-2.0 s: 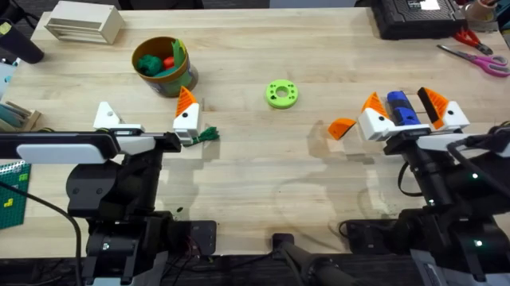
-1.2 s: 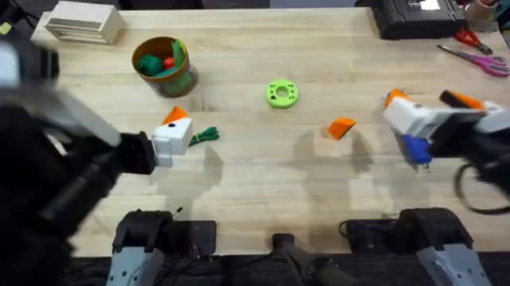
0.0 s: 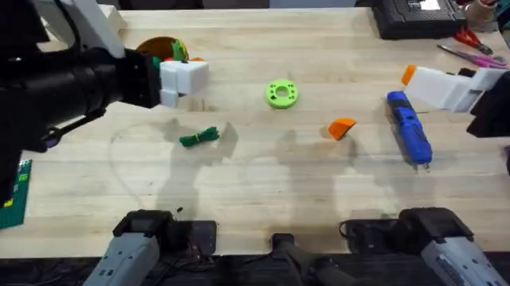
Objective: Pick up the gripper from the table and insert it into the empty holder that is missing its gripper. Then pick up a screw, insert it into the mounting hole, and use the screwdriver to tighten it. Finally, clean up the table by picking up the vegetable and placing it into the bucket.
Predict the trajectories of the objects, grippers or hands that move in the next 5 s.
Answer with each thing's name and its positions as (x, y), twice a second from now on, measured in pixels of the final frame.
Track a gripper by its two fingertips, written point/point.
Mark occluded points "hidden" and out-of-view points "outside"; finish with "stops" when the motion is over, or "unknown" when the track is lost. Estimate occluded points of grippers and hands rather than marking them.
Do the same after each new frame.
orange gripper finger: (341, 128) (341, 128) (341, 128) (341, 128) (341, 128) (341, 128) (341, 128) (341, 128) (343, 124) (352, 106) (361, 87)
left gripper: (153, 60)/(203, 59) (112, 45)/(219, 72) (152, 81)/(234, 104) (163, 92)/(236, 114) (163, 92)/(237, 114) (188, 100)/(253, 132) (207, 110)/(264, 154) stops
right gripper: (410, 66)/(461, 70) (410, 66)/(461, 70) (410, 66)/(461, 70) (410, 66)/(461, 70) (410, 66)/(461, 70) (410, 66)/(461, 70) (401, 76)/(448, 78) (361, 121)/(385, 110) (333, 131)/(345, 116) (346, 111)/(355, 99) (359, 90)/(366, 81)

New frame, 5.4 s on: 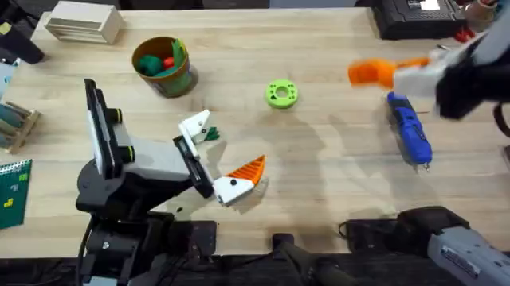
orange gripper finger: (369, 72) (278, 88) (233, 128) (225, 129) (217, 127) (208, 124) (203, 120) (212, 123) stops
left gripper: (208, 110)/(265, 155) (208, 110)/(265, 155) (208, 110)/(265, 155) (208, 110)/(265, 155) (206, 110)/(264, 153) (202, 106)/(261, 146) (196, 105)/(257, 141) (229, 112)/(262, 150) (238, 116)/(264, 154) stops
right gripper: (370, 74)/(375, 68) (280, 86)/(285, 92) (242, 122)/(250, 131) (236, 120)/(244, 131) (225, 118)/(234, 130) (214, 113)/(223, 126) (206, 109)/(216, 121) (200, 108)/(221, 115) (221, 77)/(238, 91) (238, 78)/(252, 87) (253, 90)/(265, 90)

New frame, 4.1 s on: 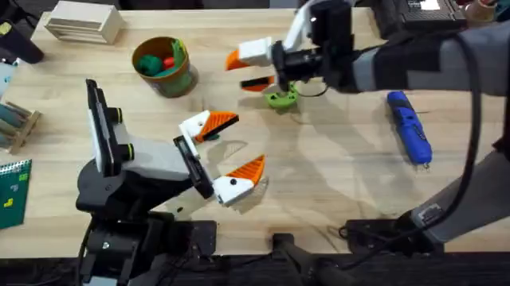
right gripper: (226, 69)/(241, 86) (241, 81)/(255, 88) (256, 92)/(268, 90) (270, 104)/(281, 92) (273, 102)/(280, 94) (271, 103)/(279, 93) (266, 107)/(278, 91) (262, 108)/(277, 90) (265, 105)/(277, 91) (267, 104)/(277, 92) (269, 102)/(276, 93)

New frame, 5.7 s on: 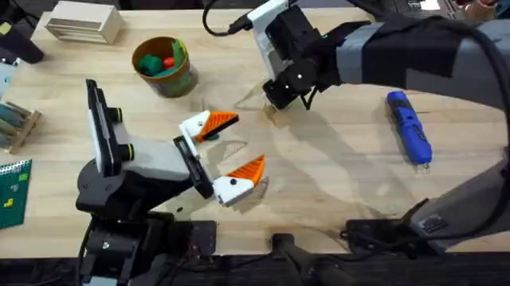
right gripper: (271, 99)/(275, 95) (256, 89)/(260, 86) (238, 78)/(242, 75) (215, 103)/(219, 100) (196, 125)/(200, 122) stops

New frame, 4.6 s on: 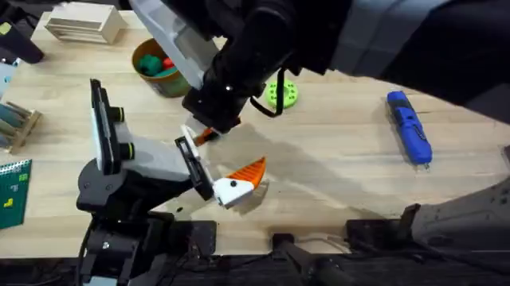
orange gripper finger: (217, 127) (217, 127) (217, 127) (217, 127) (217, 127) (217, 127) (224, 136) (229, 142) stops
small black screw: hidden hidden hidden hidden hidden (201, 125) (207, 136) (211, 143) stops
left gripper: (240, 121)/(265, 156) (240, 121)/(265, 156) (240, 121)/(265, 156) (239, 121)/(265, 156) (240, 121)/(265, 156) (240, 120)/(265, 156) (247, 129)/(258, 145) (251, 136)/(253, 137) stops
right gripper: (198, 126)/(202, 123) (200, 126)/(204, 123) (198, 126)/(202, 123) (197, 127)/(203, 122) (194, 127)/(215, 107) (253, 126)/(281, 99) (305, 150)/(331, 117) (332, 136)/(356, 117) (369, 112)/(395, 103) (387, 117)/(416, 105) (388, 117)/(410, 109)

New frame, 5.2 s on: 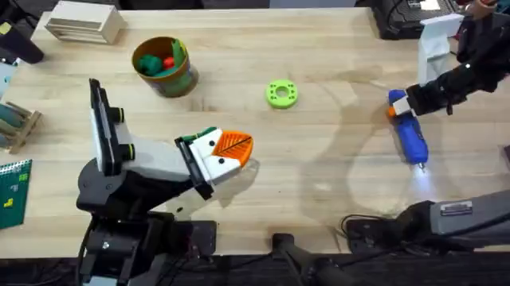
blue electric screwdriver: (408, 128) (437, 102) (462, 65) (365, 43) (299, 53) (233, 63) (206, 69) (204, 72) (203, 69) (201, 66) (199, 63)
right gripper: (390, 114)/(406, 109) (419, 86)/(435, 82) (450, 45)/(468, 41) (365, 18)/(389, 6) (291, 37)/(312, 17) (218, 56)/(235, 29) (187, 65)/(202, 36) (185, 67)/(199, 38) (183, 64)/(198, 35) (181, 62)/(196, 34) (179, 61)/(194, 32)

